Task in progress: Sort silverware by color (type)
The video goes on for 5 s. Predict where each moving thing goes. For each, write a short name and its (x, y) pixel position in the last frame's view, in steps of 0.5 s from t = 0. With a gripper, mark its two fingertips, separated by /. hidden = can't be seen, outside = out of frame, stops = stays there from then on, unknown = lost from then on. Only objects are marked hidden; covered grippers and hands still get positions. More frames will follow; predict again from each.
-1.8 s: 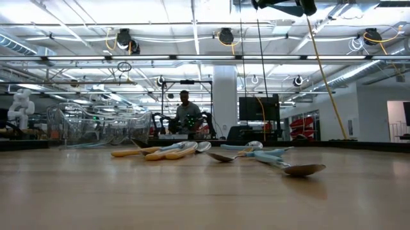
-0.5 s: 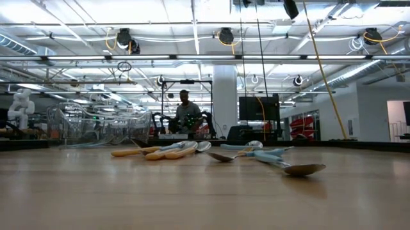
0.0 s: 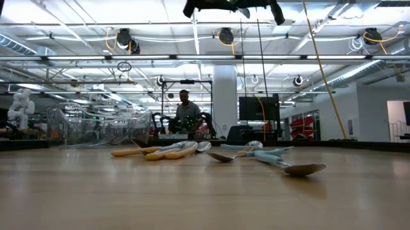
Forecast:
robot's left gripper: (238, 7)/outside (249, 21)/outside (253, 27)/(264, 14) (253, 30)/(254, 29) outside outside outside outside outside outside outside
robot's right gripper: (235, 9)/(235, 9) (237, 6)/(238, 6) (237, 6)/(237, 6) (238, 6)/(238, 7) outside/(252, 2) outside outside outside outside outside outside

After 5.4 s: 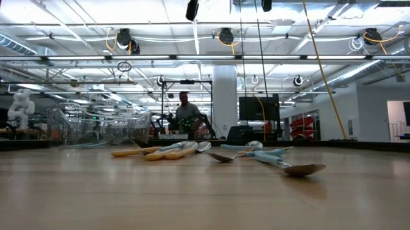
blue-handled spoon: hidden hidden hidden hidden (233, 8) (232, 14) (232, 15) (232, 16) stops
robot's left gripper: outside outside (218, 5)/outside (221, 13)/(236, 5) (223, 18)/(239, 11) (221, 25)/(237, 18) (221, 25)/(237, 17) (223, 34)/(238, 29) (226, 32)/(234, 30) stops
robot's right gripper: outside outside outside (236, 3)/(236, 3) (235, 7)/(235, 7) (232, 14)/(232, 14) (231, 14)/(232, 14) (232, 14)/(232, 14) (231, 16)/(231, 16) stops

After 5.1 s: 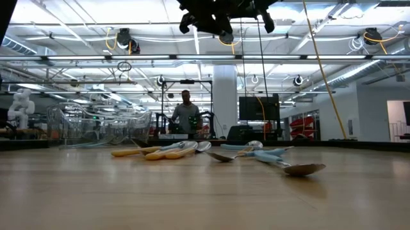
blue-handled spoon: (231, 19) (231, 19) (230, 18) (225, 18) (207, 18) (179, 28) (146, 48) (114, 73) (96, 93) (94, 106) (93, 113)
robot's left gripper: (228, 33)/(233, 31) (229, 33)/(233, 31) (229, 34)/(233, 32) (216, 38)/(220, 36) (197, 33)/(201, 31) (165, 35)/(168, 34) (127, 53)/(129, 52) (96, 70)/(99, 71) (81, 91)/(85, 92) (81, 100)/(84, 101) (68, 108)/(71, 109)
robot's right gripper: (230, 18)/(230, 18) (230, 18)/(230, 19) (232, 21)/(235, 26) (240, 26)/(247, 37) (255, 25)/(262, 36) (262, 21)/(269, 33) (267, 24)/(273, 36) (275, 31)/(281, 42) (263, 27)/(269, 38) (250, 43)/(258, 52) (243, 42)/(250, 52)

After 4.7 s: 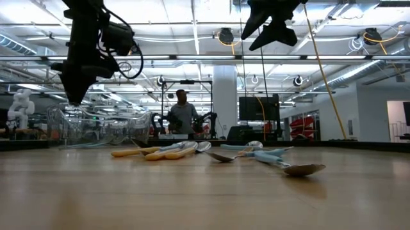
blue-handled spoon: (93, 111) (93, 114) (93, 117) (95, 119) (99, 123) (102, 127) (100, 137) (98, 143) stops
robot's left gripper: (73, 105)/(76, 106) (69, 108)/(72, 109) (74, 110)/(78, 111) (77, 110)/(81, 111) (86, 111)/(90, 111) (85, 118)/(89, 119) (83, 121)/(88, 123) (93, 111)/(100, 112) (134, 66)/(140, 63) (136, 58)/(143, 54) (153, 51)/(159, 47)
robot's right gripper: (243, 43)/(251, 53) (242, 42)/(251, 52) (242, 42)/(251, 52) (243, 38)/(251, 49) (243, 37)/(251, 48) (243, 38)/(251, 49) (243, 38)/(251, 49) (244, 39)/(252, 50) (261, 43)/(268, 55) (278, 53)/(282, 62) (304, 56)/(302, 64)

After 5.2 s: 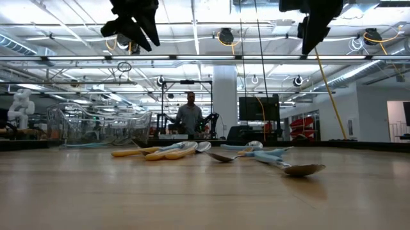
robot's left gripper: (152, 53)/(160, 48) (154, 68)/(163, 63) (134, 93)/(145, 90) (150, 99)/(159, 97) (161, 110)/(169, 107) (154, 136)/(166, 135) (152, 142)/(164, 142) (155, 141)/(165, 141) (157, 150)/(167, 151) (155, 145)/(166, 145) (153, 144)/(163, 145)
robot's right gripper: (310, 47)/(307, 57) (321, 23)/(317, 35) (313, 26)/(310, 35) (315, 37)/(315, 46) (319, 46)/(321, 54) (318, 45)/(321, 54) (316, 47)/(319, 55) stops

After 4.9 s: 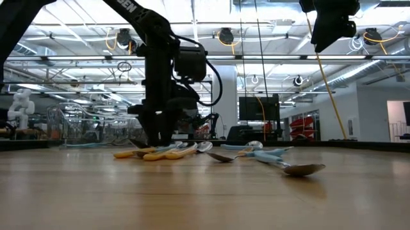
yellow-handled utensil: (149, 151) (149, 151) (144, 138) (133, 147) (131, 150) stops
blue-handled fork: (158, 148) (158, 148) (158, 147) (157, 147) (157, 147) (157, 147) (157, 147) (158, 147) (167, 143) (190, 129) (210, 94)
robot's left gripper: (155, 146)/(165, 147) (158, 142)/(167, 144) (164, 148)/(170, 149) (169, 139)/(176, 140) (162, 138)/(169, 139) (158, 147)/(164, 149) (159, 156)/(165, 158) (164, 158)/(165, 159) (166, 155)/(167, 155) (188, 130)/(189, 130) (216, 92)/(216, 92)

